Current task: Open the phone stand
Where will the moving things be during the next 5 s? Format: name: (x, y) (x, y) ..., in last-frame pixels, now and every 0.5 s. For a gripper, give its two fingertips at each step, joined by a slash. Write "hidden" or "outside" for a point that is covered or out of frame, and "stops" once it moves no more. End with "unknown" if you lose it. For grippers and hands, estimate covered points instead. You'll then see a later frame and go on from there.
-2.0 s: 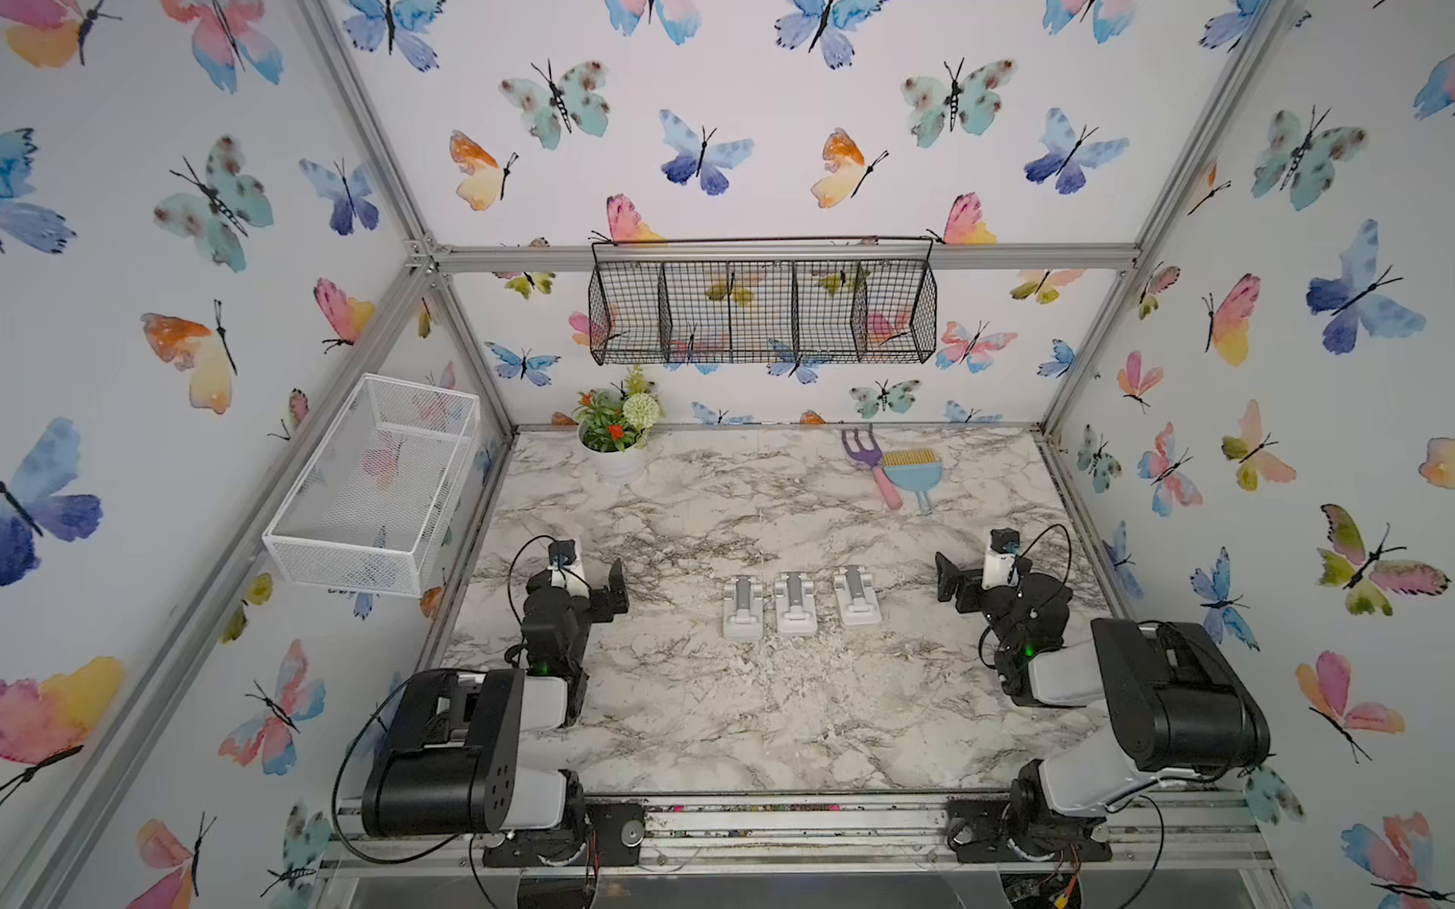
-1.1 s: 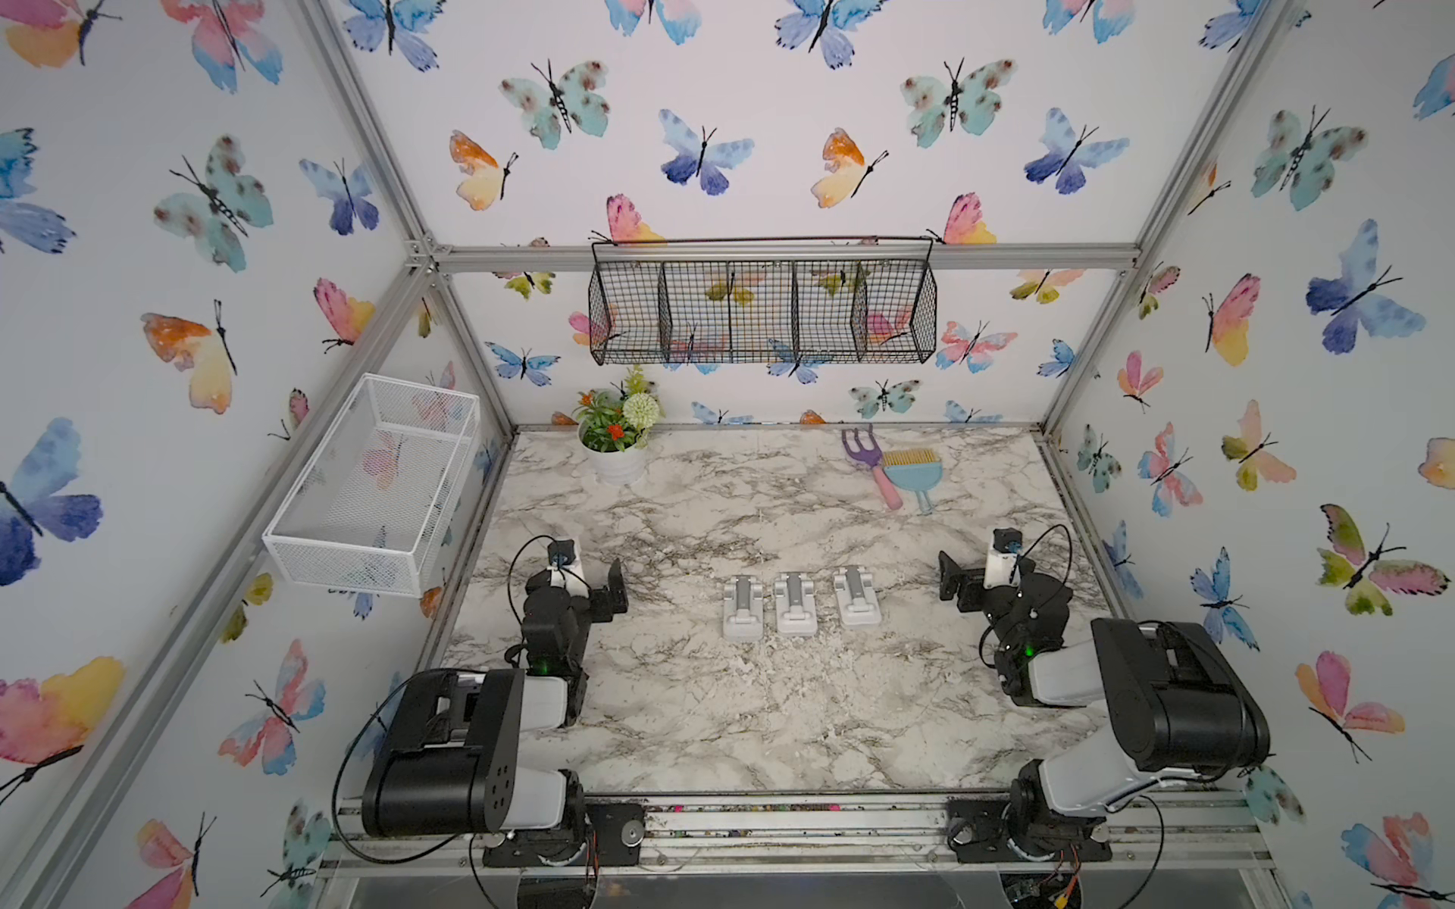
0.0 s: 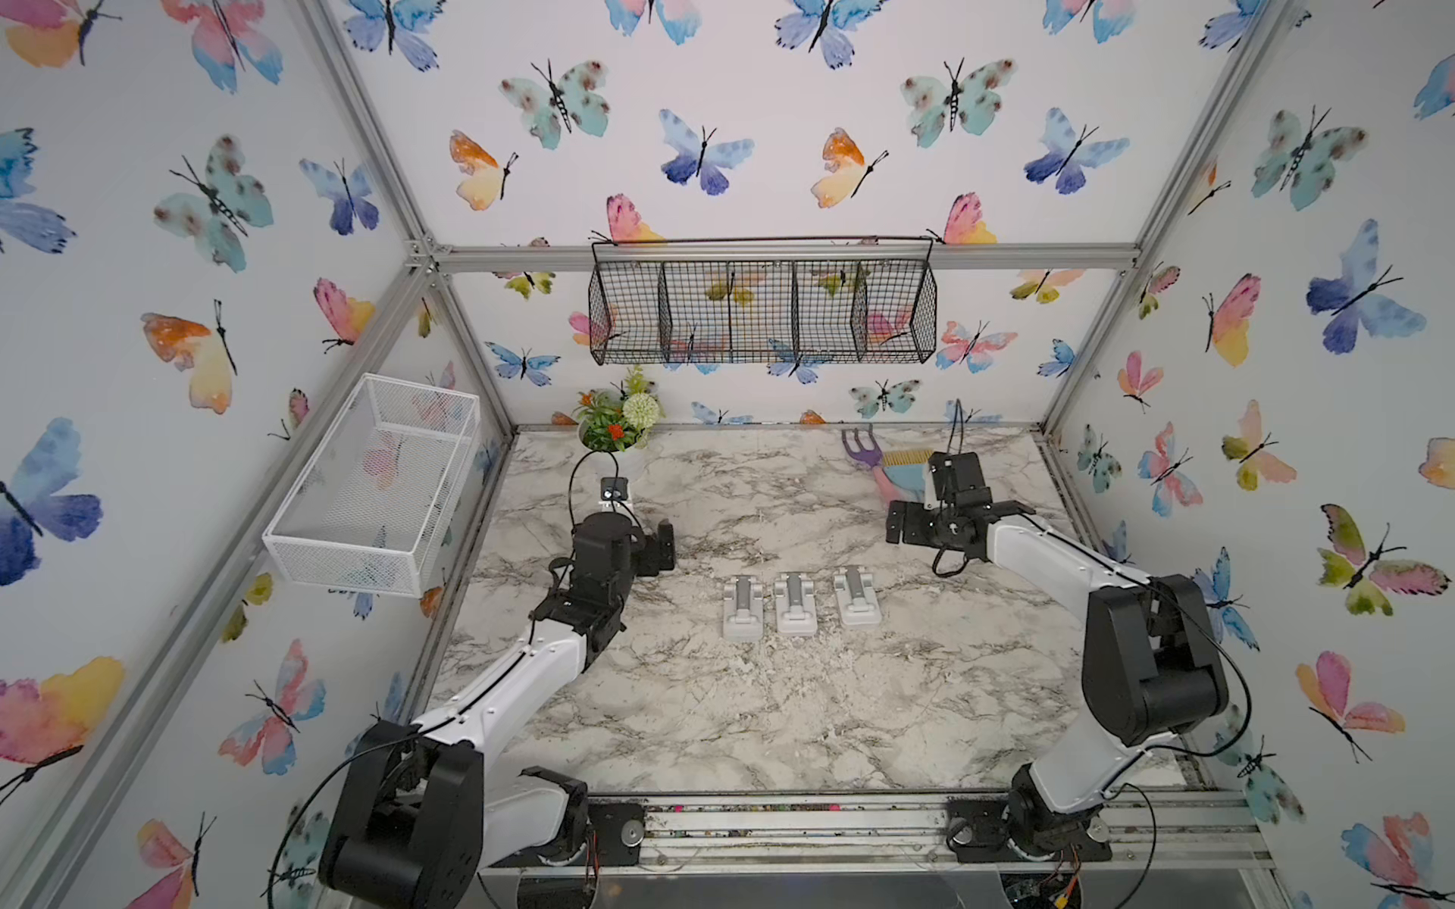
white folding phone stand: (857, 595) (857, 595) (857, 595) (857, 595) (857, 591) (841, 568) (807, 534) (780, 522) (770, 509) (762, 502) (764, 498)
robot's left gripper: (605, 523)/(665, 523) (646, 559)/(706, 560) (661, 597)/(720, 593) (675, 604)/(734, 604) (675, 605)/(734, 607) (685, 592)/(743, 601) (699, 570)/(754, 581) (700, 545)/(754, 555) (697, 537)/(747, 541) (705, 522)/(755, 526) (701, 513)/(749, 515)
robot's right gripper: (890, 522)/(942, 530) (843, 578)/(897, 578) (839, 620)/(893, 615) (842, 619)/(890, 614) (845, 618)/(882, 614) (825, 584)/(862, 583) (782, 541)/(816, 550) (754, 525)/(780, 550) (751, 494)/(769, 525) stops

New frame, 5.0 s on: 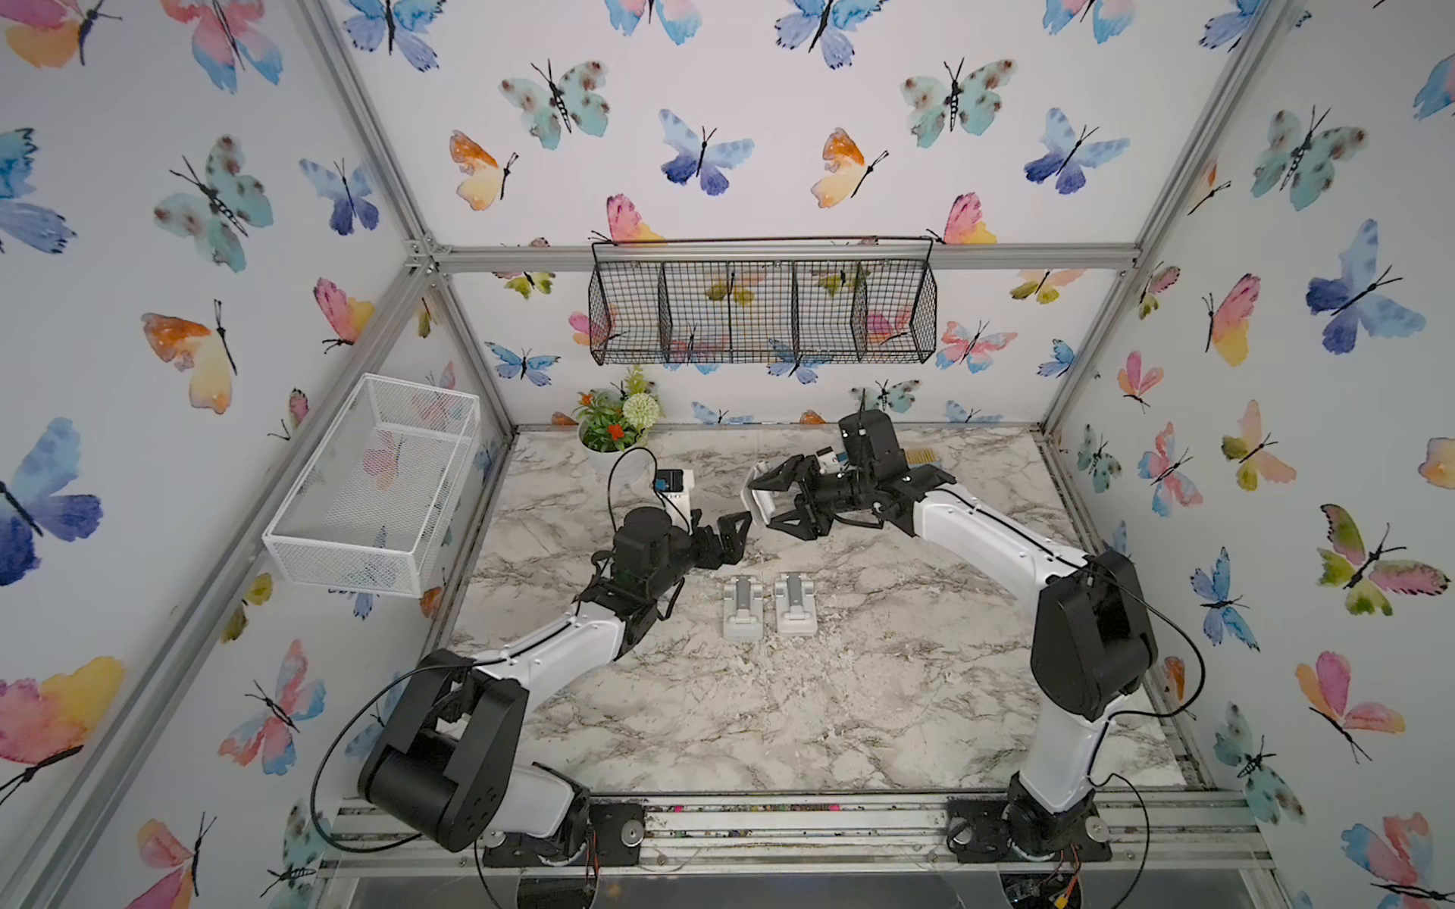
white folding phone stand: (764, 498) (762, 502) (759, 500) (755, 500) (746, 502) (744, 502) (741, 504) (746, 501) (746, 495) (741, 492) (714, 504)
robot's left gripper: (700, 513)/(749, 516) (705, 511)/(753, 514) (704, 513)/(752, 516) (718, 502)/(747, 504) (736, 506)/(740, 507) (731, 508)/(735, 509) (729, 512)/(733, 512) (729, 506)/(733, 507) (724, 499)/(728, 500) (723, 499)/(726, 500) (673, 525)/(677, 524)
robot's right gripper: (749, 488)/(765, 522) (751, 492)/(766, 525) (746, 491)/(760, 524) (741, 491)/(755, 524) (730, 491)/(746, 527) (725, 485)/(744, 525) (726, 492)/(742, 524) (734, 489)/(749, 521) (745, 485)/(760, 518) (763, 482)/(777, 516) (774, 414)/(800, 448)

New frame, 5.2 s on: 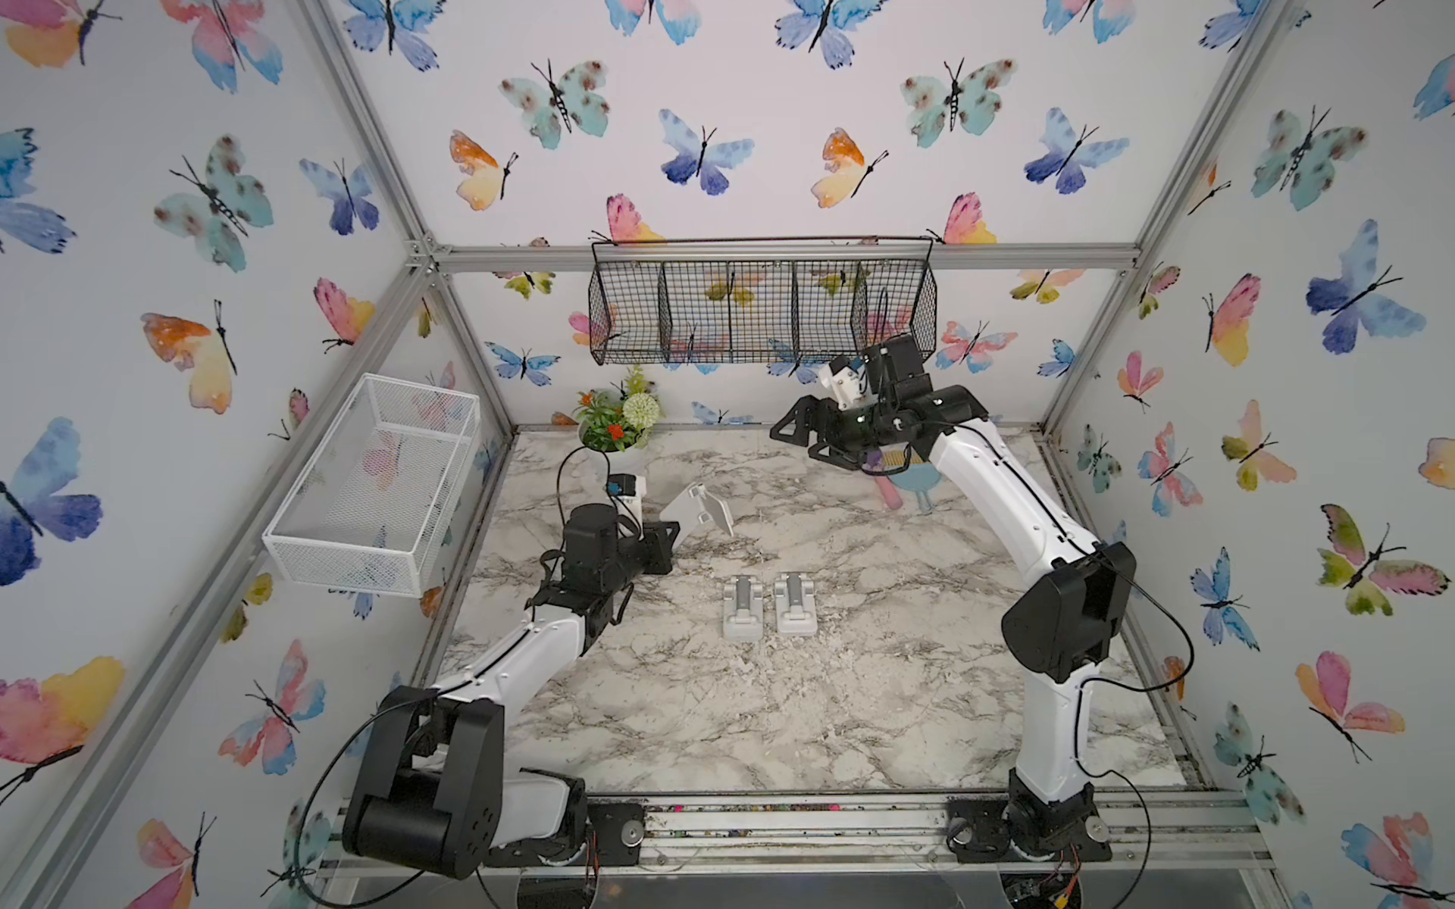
white folding phone stand: (693, 516) (708, 516) (725, 518) (738, 508) (748, 500) (745, 497) (745, 491) (744, 488) (740, 487) (734, 492) (732, 497)
robot's left gripper: (672, 526)/(677, 526) (688, 529)/(693, 530) (694, 524)/(699, 526) (710, 509)/(715, 511) (717, 506)/(722, 508) (712, 502)/(717, 505) (716, 485)/(720, 488) (716, 477)/(721, 480) (724, 471)/(728, 474) (718, 478)/(722, 482) (715, 483)/(720, 487)
robot's right gripper: (770, 434)/(807, 453) (755, 474)/(792, 475) (757, 488)/(783, 485) (751, 497)/(774, 492) (761, 498)/(766, 497) (762, 501)/(764, 500) (763, 494)/(765, 494) (755, 496)/(757, 495) (750, 498)/(752, 498) (733, 510)/(735, 509) (726, 515)/(728, 514)

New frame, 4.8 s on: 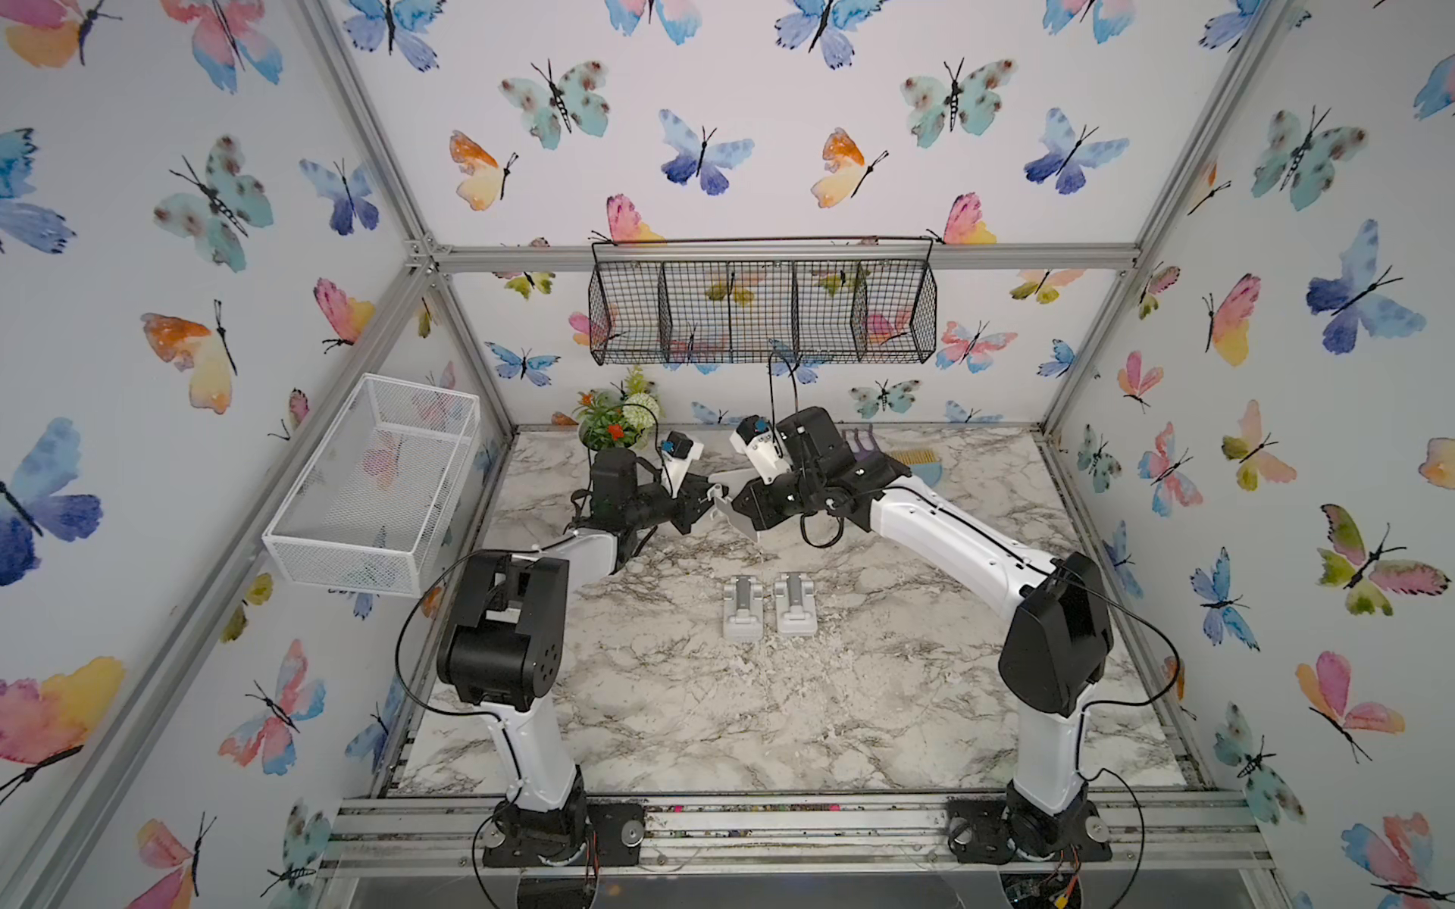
white folding phone stand: (732, 495) (731, 495) (747, 497) (775, 511) (812, 518) (843, 509) (843, 514) (843, 514) (843, 514) hidden (843, 514)
robot's left gripper: (716, 480)/(720, 484) (714, 487)/(719, 490) (683, 453)/(701, 460) (625, 451)/(677, 453) (641, 478)/(697, 481) (655, 504)/(711, 511) (659, 511)/(715, 520) (661, 512)/(717, 521) (659, 520)/(715, 531) (652, 528)/(709, 539) (644, 544)/(702, 556)
robot's right gripper: (728, 513)/(730, 512) (729, 516)/(731, 515) (723, 498)/(725, 497) (725, 525)/(727, 525) (812, 497)/(814, 498) (851, 479)/(852, 481) (852, 480)/(857, 491) (864, 441)/(893, 473) (840, 475)/(891, 493) (786, 572)/(844, 575) (777, 602)/(832, 602)

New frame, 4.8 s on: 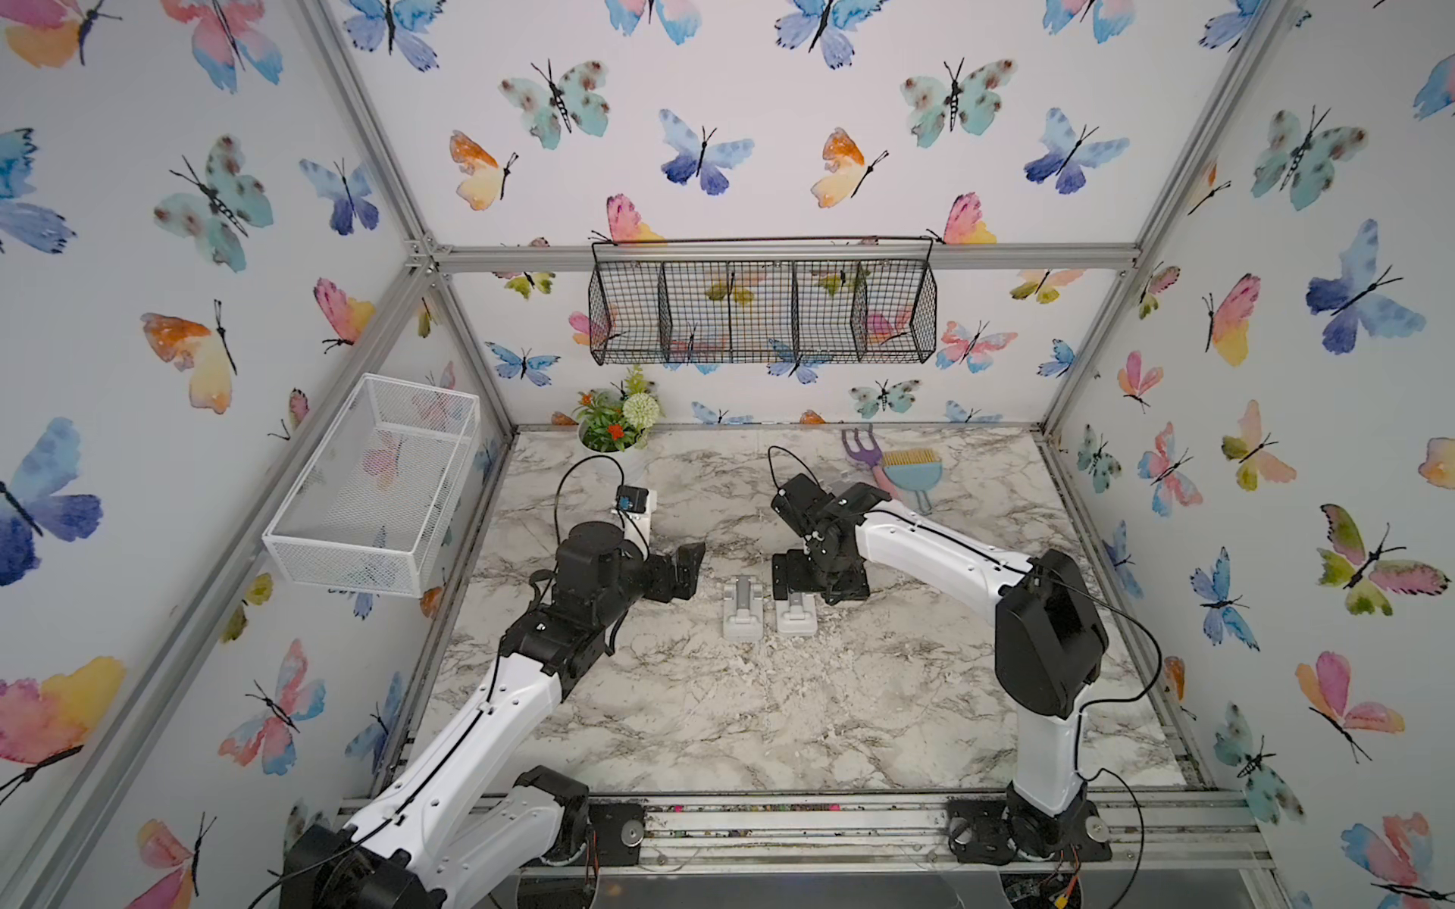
white folding phone stand: (796, 602) (796, 602) (795, 602) (794, 602) (791, 598) (792, 580) (794, 539) (779, 531) (775, 523) stops
robot's left gripper: (647, 536)/(704, 548) (642, 550)/(699, 562) (642, 552)/(699, 564) (642, 552)/(699, 564) (642, 552)/(699, 564) (655, 551)/(710, 565) (680, 550)/(729, 559) (703, 544)/(748, 548) (712, 536)/(756, 539) (719, 518)/(763, 521) (734, 515)/(767, 517)
robot's right gripper: (783, 595)/(840, 596) (776, 612)/(827, 612) (774, 626)/(822, 622) (772, 619)/(820, 615) (781, 623)/(816, 619) (761, 587)/(798, 586) (771, 541)/(805, 555) (754, 525)/(778, 552) (747, 511)/(765, 542) (751, 501)/(766, 535) (752, 496)/(764, 531)

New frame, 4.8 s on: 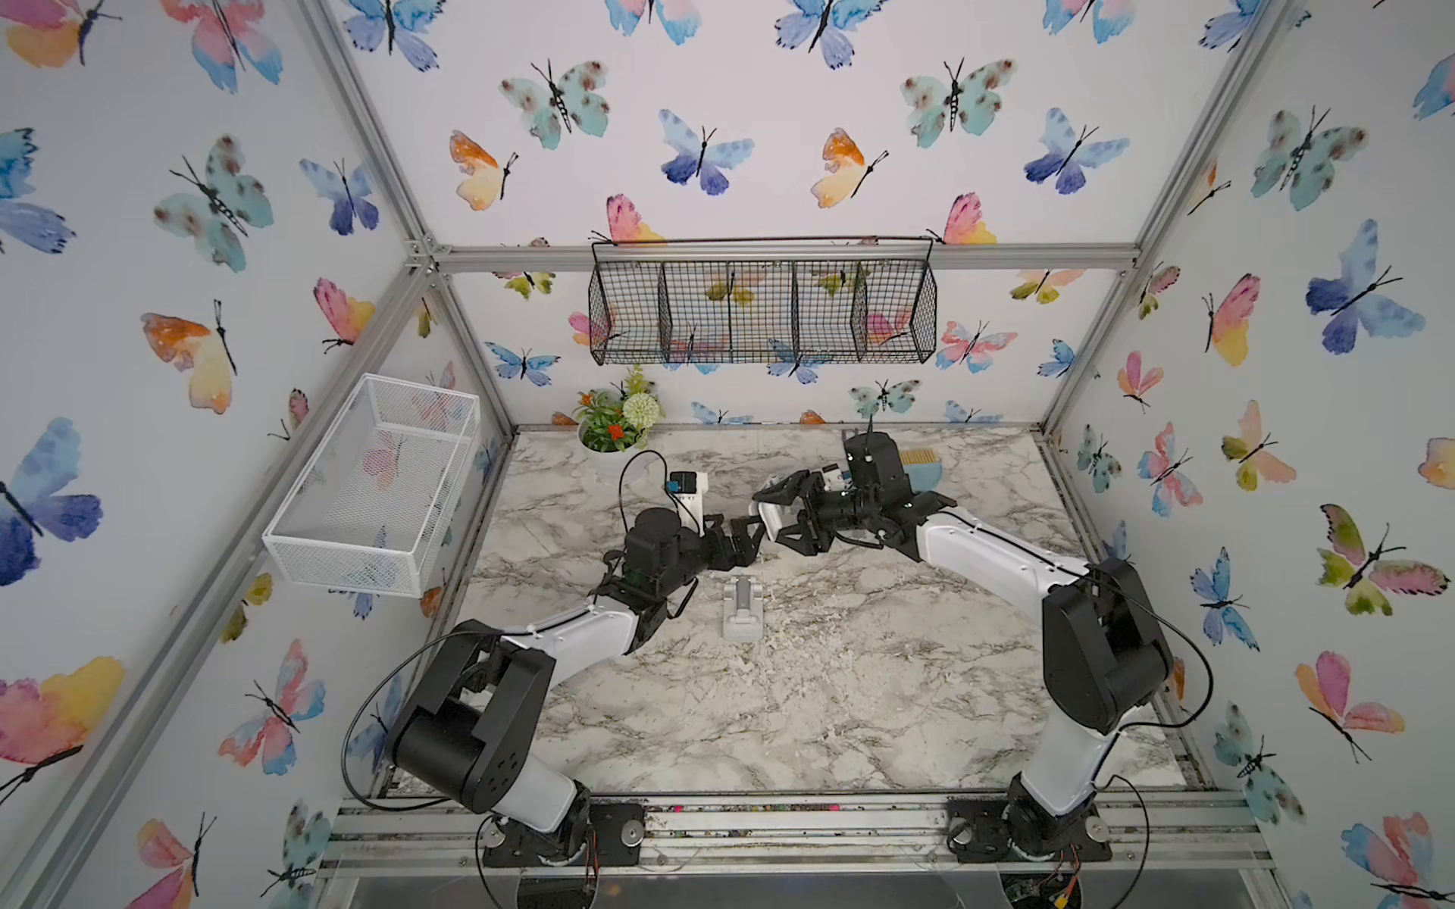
white folding phone stand: (773, 516) (768, 518) (764, 520) (762, 514) (762, 506) (767, 494) (770, 489) (767, 491) (723, 493) (722, 506) (748, 534)
robot's left gripper: (724, 518)/(767, 520) (754, 516)/(765, 517) (753, 521)/(756, 522) (744, 514)/(748, 514) (746, 502)/(748, 503) (744, 491)/(747, 492) (744, 489)/(746, 491) (742, 492)/(744, 493) (706, 499)/(709, 499) (700, 512)/(704, 513) (717, 533)/(722, 535)
robot's right gripper: (752, 500)/(765, 534) (749, 498)/(761, 532) (744, 503)/(757, 537) (743, 500)/(756, 534) (749, 491)/(761, 526) (759, 485)/(770, 521) (766, 486)/(777, 523) (768, 488)/(779, 526) (748, 468)/(765, 516) (748, 471)/(783, 496) (760, 490)/(794, 497)

